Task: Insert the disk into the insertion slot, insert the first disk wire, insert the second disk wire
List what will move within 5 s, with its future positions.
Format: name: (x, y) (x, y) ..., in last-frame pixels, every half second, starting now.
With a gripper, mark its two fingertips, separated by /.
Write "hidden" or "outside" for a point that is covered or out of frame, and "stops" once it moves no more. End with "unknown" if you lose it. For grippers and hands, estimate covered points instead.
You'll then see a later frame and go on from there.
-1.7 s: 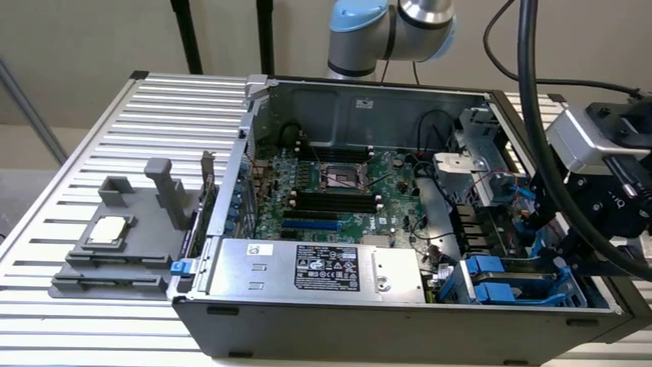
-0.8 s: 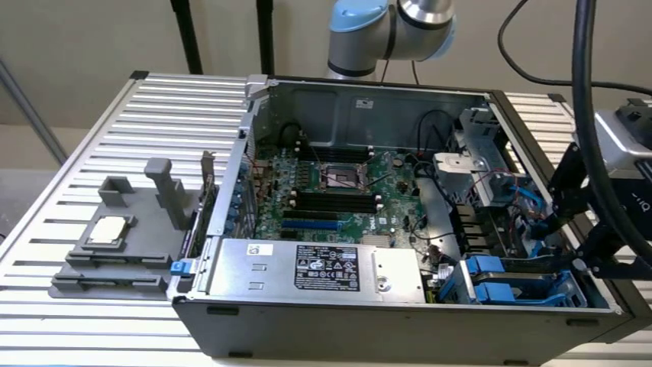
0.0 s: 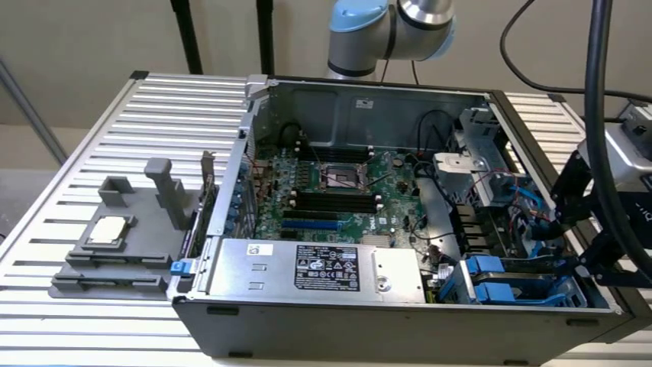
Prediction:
gripper: (548, 239)/(565, 273) (548, 240)/(565, 274) (550, 244)/(563, 270) (551, 247)/(561, 267) (552, 246)/(562, 266) (553, 245)/(563, 265) (556, 252)/(560, 258) (554, 252)/(557, 258) (540, 252)/(543, 258) (527, 252)/(530, 257) (528, 255)/(531, 261)

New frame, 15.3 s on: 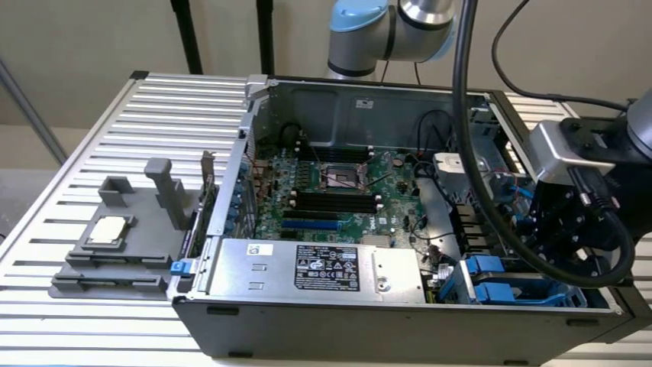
gripper: (529, 257)/(531, 263) (528, 258)/(530, 264) (529, 259)/(531, 264) (529, 259)/(531, 265) (530, 256)/(533, 265) (534, 248)/(538, 261) (526, 248)/(530, 261) (526, 248)/(530, 260) (526, 248)/(530, 260) (526, 247)/(530, 260) (537, 238)/(542, 251)

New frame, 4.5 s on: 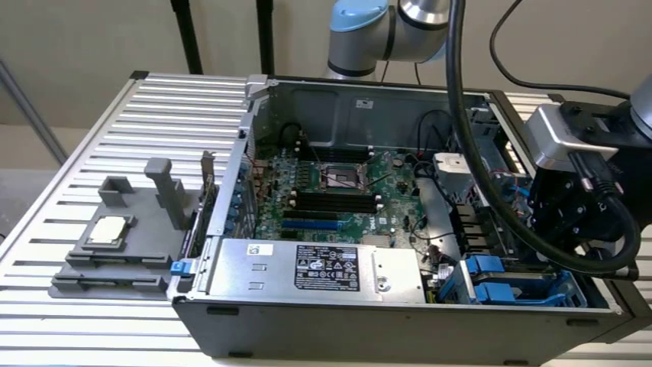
gripper: (526, 247)/(530, 260) (537, 238)/(542, 251) (548, 224)/(554, 238) (544, 216)/(549, 230) (535, 207)/(540, 220) (534, 211)/(539, 223) (533, 214)/(541, 233) (531, 219)/(540, 238) stops

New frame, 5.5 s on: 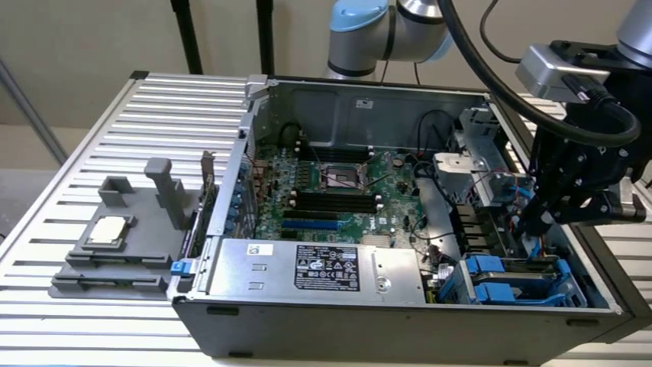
gripper: (531, 221)/(536, 232) (532, 224)/(534, 229) (523, 223)/(525, 229) (519, 229)/(521, 234) (520, 238)/(522, 243) (522, 241)/(524, 246) (525, 241)/(528, 247) (526, 247)/(529, 253) (525, 251)/(528, 257) stops

